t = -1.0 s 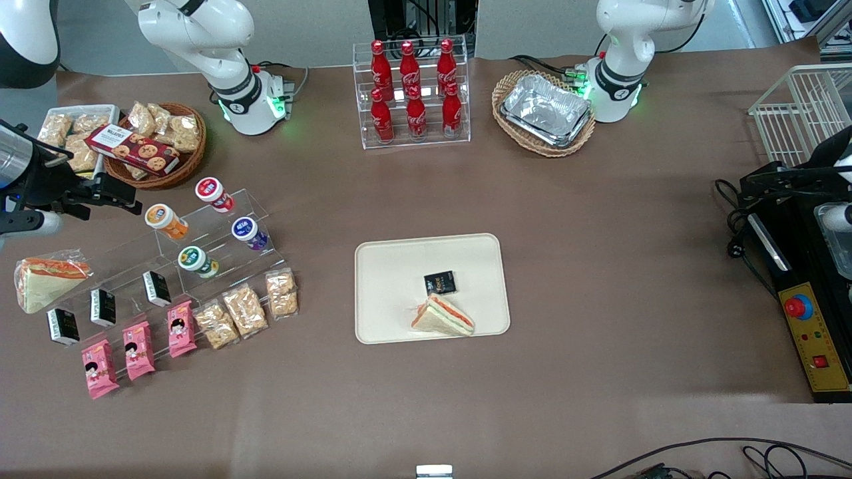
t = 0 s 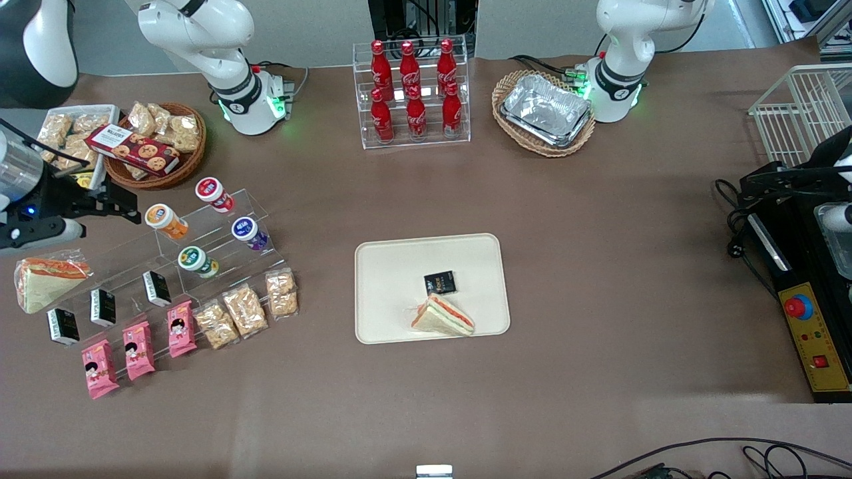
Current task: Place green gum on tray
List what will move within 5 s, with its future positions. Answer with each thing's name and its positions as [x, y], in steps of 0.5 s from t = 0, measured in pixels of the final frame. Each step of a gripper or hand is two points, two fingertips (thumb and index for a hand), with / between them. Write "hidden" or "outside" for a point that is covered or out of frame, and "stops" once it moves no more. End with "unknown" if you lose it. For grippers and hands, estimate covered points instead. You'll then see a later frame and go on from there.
green gum bottle: [197, 261] [197, 261] [197, 261] [197, 261] [197, 261] [197, 261] [197, 263] [188, 264] [160, 251] [204, 242] [282, 237]
gripper: [90, 233]/[139, 220] [123, 257]/[167, 243] [147, 269]/[187, 253] [162, 272]/[200, 256] [172, 269]/[209, 253] [178, 267]/[212, 253] [186, 266]/[207, 257] [178, 268]/[200, 259] [145, 257]/[170, 246] [151, 228]/[179, 220] [259, 219]/[286, 219]

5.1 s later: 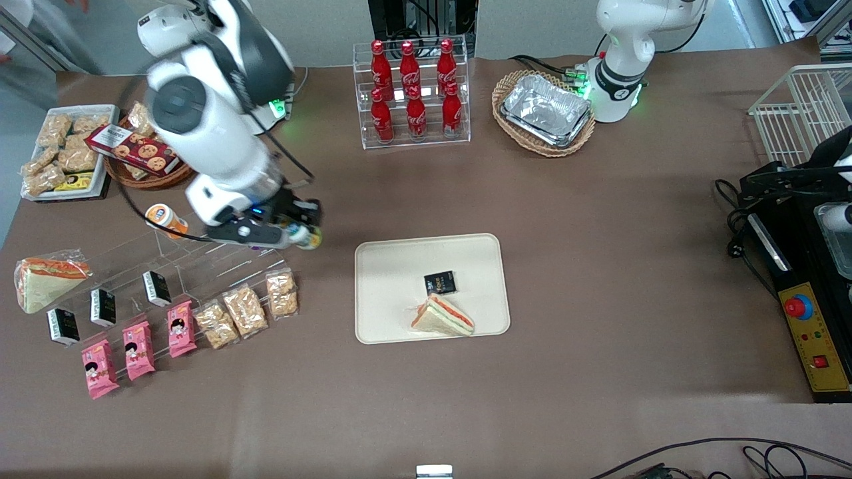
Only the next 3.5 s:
green gum bottle: [301, 236] [356, 263] [380, 268] [383, 264] stops
human hand: outside outside outside outside outside outside [345, 15]/[338, 17] [364, 21]/[357, 25]
gripper: [288, 227]/[313, 229] [351, 258]/[373, 263] [371, 261]/[390, 267] [376, 256]/[396, 262] [369, 254]/[400, 265] [360, 256]/[393, 268] [331, 228]/[372, 239] [216, 235]/[264, 236]

